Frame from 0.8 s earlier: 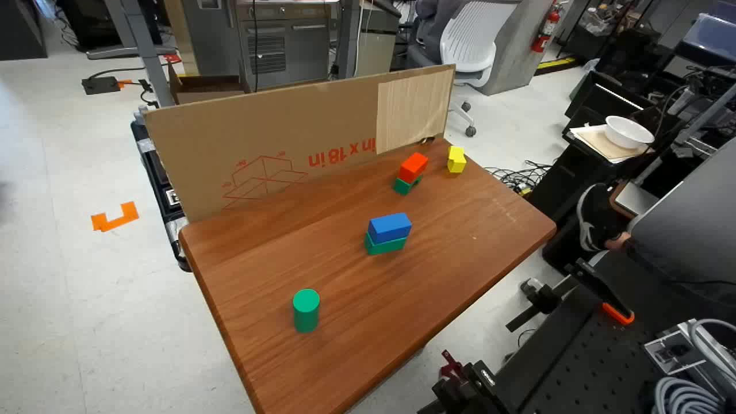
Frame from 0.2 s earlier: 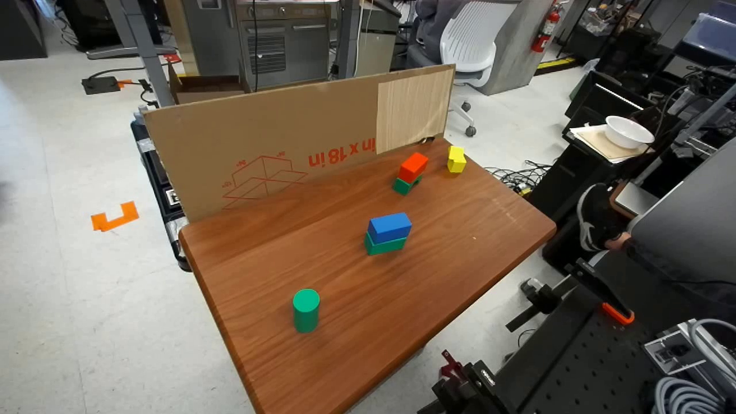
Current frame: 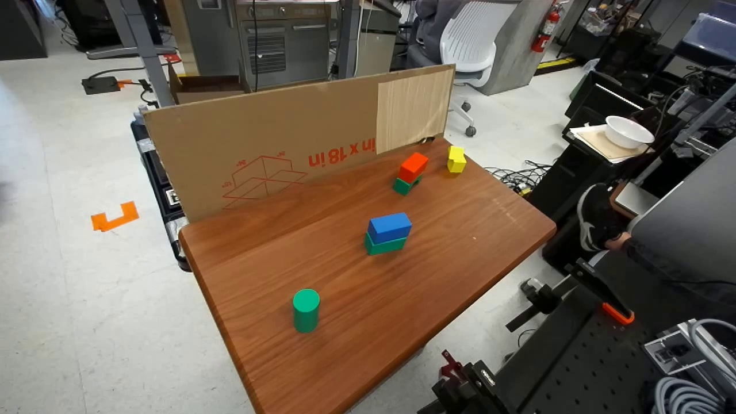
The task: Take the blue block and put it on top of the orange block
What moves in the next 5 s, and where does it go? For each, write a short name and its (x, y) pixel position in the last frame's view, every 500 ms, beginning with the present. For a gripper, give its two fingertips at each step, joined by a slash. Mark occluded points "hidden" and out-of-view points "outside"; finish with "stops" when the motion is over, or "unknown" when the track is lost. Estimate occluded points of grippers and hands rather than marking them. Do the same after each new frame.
gripper: outside outside (630, 192)/(577, 208) (528, 220)/(475, 239) (470, 211)/(420, 231) (443, 212)/(394, 231) (427, 209)/(379, 225) (420, 212)/(371, 228) (418, 213)/(370, 229) (412, 221)/(367, 238) (402, 224)/(370, 236)

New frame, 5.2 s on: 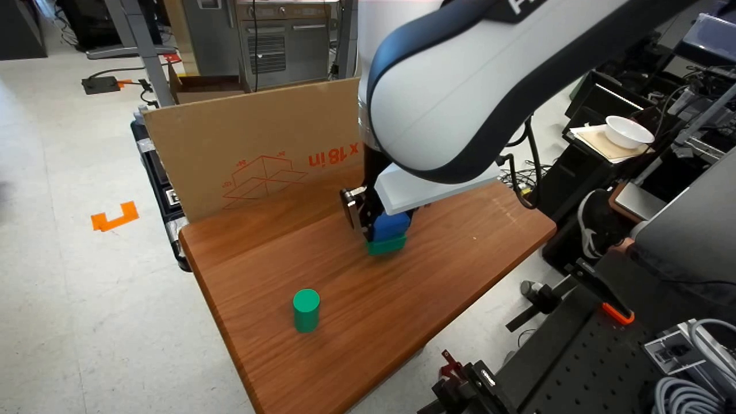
blue block: (390, 227) (398, 202) (397, 179) (396, 161) (403, 143) (410, 142) (413, 146) (414, 151) stops
gripper: (404, 223)/(371, 235) (412, 202)/(381, 214) (409, 177)/(380, 189) (403, 166)/(376, 178) (411, 142)/(386, 153) (422, 140)/(398, 151) (420, 147)/(397, 160) (422, 151)/(399, 164) (427, 152)/(401, 168) (432, 150)/(401, 169) (436, 139)/(402, 160)

